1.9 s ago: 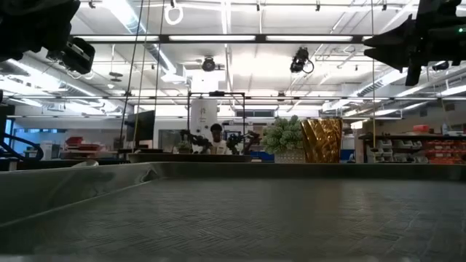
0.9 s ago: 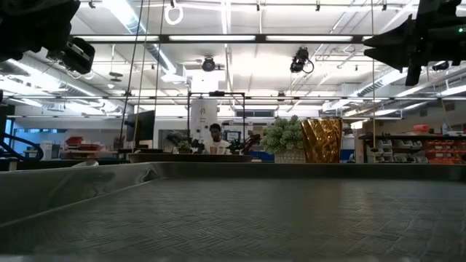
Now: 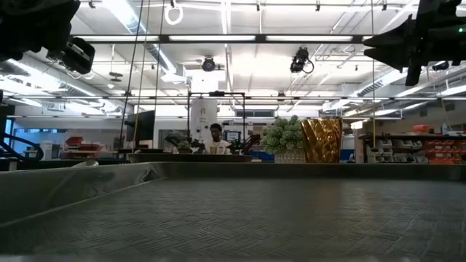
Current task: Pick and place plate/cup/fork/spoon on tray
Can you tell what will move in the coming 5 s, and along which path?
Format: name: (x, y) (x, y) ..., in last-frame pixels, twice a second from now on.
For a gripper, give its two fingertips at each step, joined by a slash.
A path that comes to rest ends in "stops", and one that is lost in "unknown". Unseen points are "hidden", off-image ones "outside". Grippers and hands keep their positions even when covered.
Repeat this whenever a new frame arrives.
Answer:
robot's left gripper: (78, 5)/(74, 1) (85, 7)/(81, 3) (103, 16)/(100, 13) (115, 26)/(113, 23) (120, 43)/(120, 36) stops
robot's right gripper: (364, 44)/(365, 52) (368, 33)/(368, 42) (368, 32)/(369, 39) (362, 44)/(364, 49) (357, 64)/(360, 69) (348, 82)/(352, 86) (339, 87)/(343, 91) (329, 92)/(335, 96) (319, 102)/(326, 105) (321, 112)/(326, 116) (324, 124)/(328, 126)

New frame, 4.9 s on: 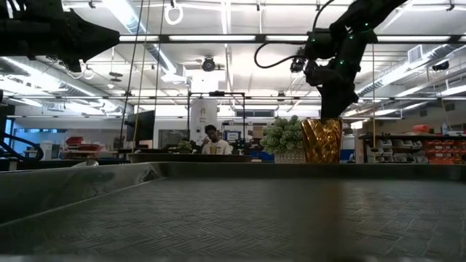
gold foil-wrapped cup: (322, 143) (322, 143) (329, 143) (340, 130) (362, 115) (393, 104) (434, 122) (447, 134) stops
robot's right gripper: (322, 120)/(327, 123) (328, 129)/(332, 130) (332, 130)/(333, 130) (342, 121)/(343, 121) (341, 95)/(341, 95) (379, 89)/(379, 90) (426, 105)/(426, 105) (437, 114)/(437, 115) (431, 93)/(432, 97) (370, 82)/(374, 88) (304, 103)/(309, 108)

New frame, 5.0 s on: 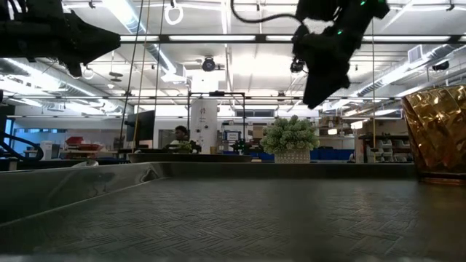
dark round plate: (190, 160) (190, 160) (190, 160) (190, 160) (190, 160) (189, 160) (189, 160) (190, 160) (198, 157) (204, 151) (202, 151)
robot's left gripper: (120, 45)/(120, 38) (131, 77)/(132, 72) (141, 94)/(143, 89) (147, 119)/(152, 111) (140, 122)/(146, 118) (125, 130)/(131, 128) stops
robot's right gripper: (304, 103)/(309, 108) (276, 117)/(281, 122) (255, 113)/(261, 119) (248, 139)/(257, 141) (246, 153)/(255, 154) (242, 152)/(249, 153) (245, 153)/(251, 154) (243, 156)/(250, 158) (248, 159)/(250, 159) (249, 159)/(250, 159) (242, 151)/(242, 151)

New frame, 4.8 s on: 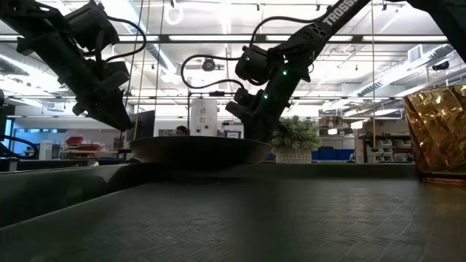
dark round plate: (200, 151) (205, 150) (224, 153) (283, 161) (372, 167) (414, 169) (423, 170) (433, 170) (437, 170) stops
robot's left gripper: (126, 130)/(131, 128) (126, 130)/(131, 128) (126, 130)/(131, 128) (126, 130)/(131, 128) (126, 130)/(131, 128) (126, 130)/(131, 128) (126, 130)/(131, 128) (126, 130)/(131, 128) (120, 134)/(123, 128) (113, 135)/(117, 129) (111, 145)/(120, 140)
robot's right gripper: (244, 153)/(244, 153) (236, 145)/(236, 145) (243, 144)/(243, 144) (252, 136)/(252, 136) (284, 135)/(284, 135) (303, 129)/(303, 129) (316, 124)/(310, 124) (310, 119)/(288, 118) (264, 115)/(258, 112) (233, 124)/(232, 121) (233, 122)/(234, 120)

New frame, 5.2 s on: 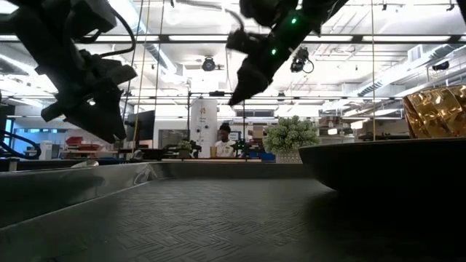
orange-handled fork: hidden hidden hidden hidden hidden hidden hidden (148, 122) (163, 126) (217, 127) (236, 160)
robot's left gripper: (114, 142)/(124, 139) (104, 142)/(118, 142) (106, 143)/(120, 145) (116, 165)/(132, 165) (111, 178)/(126, 178) (116, 179)/(120, 180) (124, 163)/(127, 163) (154, 131)/(157, 131) (188, 131)/(191, 131) (246, 139)/(250, 137) (248, 170)/(253, 169)
robot's right gripper: (231, 106)/(233, 104) (250, 62)/(251, 62) (274, 42)/(274, 43) (275, 38)/(275, 39) stops

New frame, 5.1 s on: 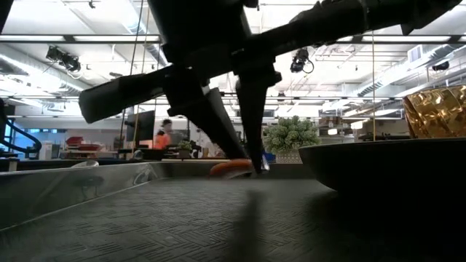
orange-handled fork: (239, 167) (252, 201) stops
robot's left gripper: (250, 173)/(255, 171) (253, 192)/(264, 188) (242, 193)/(271, 184) (205, 131)/(231, 127) (174, 110)/(192, 115) (145, 99)/(151, 100) (74, 108)/(83, 110) (58, 130)/(72, 130) (63, 154)/(84, 156) (57, 176)/(79, 177) (58, 179)/(70, 179)
robot's right gripper: (276, 35)/(276, 37) (276, 35)/(276, 37) (276, 35)/(276, 37) (276, 35)/(276, 37) (277, 24)/(276, 26) (283, 11)/(281, 14) (284, 10)/(282, 12) (286, 6)/(283, 9) (287, 10)/(284, 13) (290, 4)/(286, 7) (290, 4)/(286, 7)

